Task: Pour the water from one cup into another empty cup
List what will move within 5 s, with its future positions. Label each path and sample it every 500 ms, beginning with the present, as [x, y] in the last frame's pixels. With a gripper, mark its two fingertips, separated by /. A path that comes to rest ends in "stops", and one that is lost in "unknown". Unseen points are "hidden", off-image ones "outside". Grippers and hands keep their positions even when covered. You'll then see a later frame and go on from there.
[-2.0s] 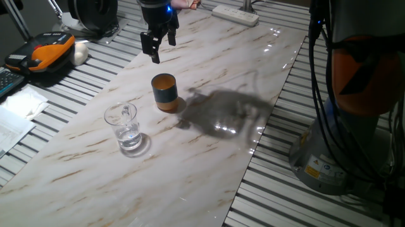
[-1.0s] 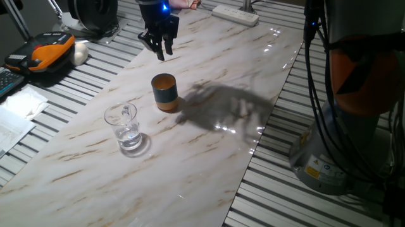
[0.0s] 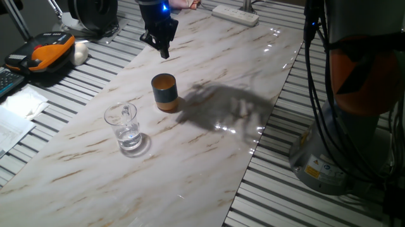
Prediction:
gripper: [165, 57]/[165, 57] [165, 57]/[165, 57] [164, 57]/[164, 57] [161, 58]/[161, 58] [157, 62]/[157, 62] [155, 67]/[155, 67] [152, 70]/[152, 70] [151, 77]/[151, 77] [149, 80]/[149, 80] [149, 83]/[149, 83] [148, 87]/[148, 87]

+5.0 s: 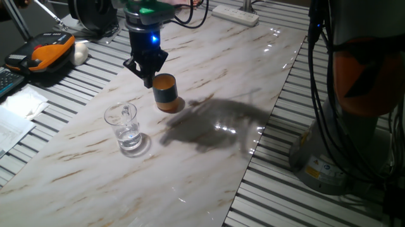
gripper: [148, 86]/[148, 86] [148, 88]/[148, 88] [147, 89]/[147, 89] [146, 92]/[146, 92] [146, 97]/[146, 97] stops

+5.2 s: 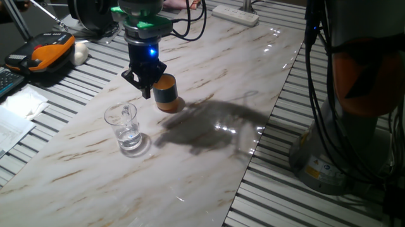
gripper: [146, 97]/[146, 97] [146, 96]/[146, 96] [146, 96]/[146, 96] [146, 97]/[146, 97] [146, 97]/[146, 97] [145, 96]/[145, 96] [143, 95]/[143, 95] [141, 95]/[141, 95] [136, 93]/[136, 93] [128, 91]/[128, 91] [127, 90]/[127, 90]

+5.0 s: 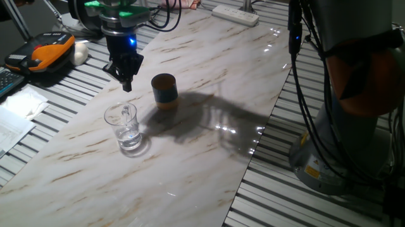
gripper: [127, 90]/[127, 90] [126, 92]/[126, 92] [126, 91]/[126, 91] [126, 92]/[126, 92] [126, 93]/[126, 93] [125, 94]/[127, 93] [123, 95]/[129, 92] [122, 97]/[129, 94] stops

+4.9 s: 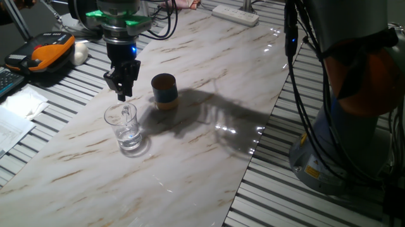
gripper: [122, 100]/[128, 96] [121, 102]/[128, 98] [122, 104]/[128, 99] [123, 105]/[129, 101] [123, 107]/[129, 103] [123, 107]/[129, 103] [124, 107]/[129, 104] [125, 106]/[127, 105] [126, 106]/[127, 106] [126, 105]/[127, 105] [125, 101]/[126, 101]

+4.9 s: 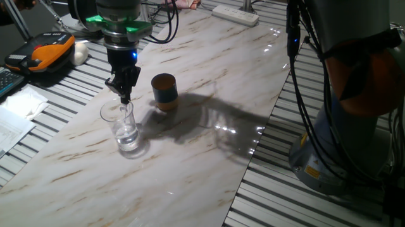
clear glass mug: [121, 124] [120, 117] [121, 115] [124, 106] [128, 98] [132, 90] [135, 88] [138, 86] [143, 85] [147, 84] [151, 83]
gripper: [125, 102]/[126, 102] [124, 98]/[124, 97] [125, 95]/[125, 94] [127, 84]/[128, 84] [133, 75]/[134, 74] [137, 71]/[137, 70] [138, 69]/[139, 69] [142, 67]/[143, 66] [146, 66]/[147, 65] [148, 65]/[149, 64] [152, 64]/[153, 63]

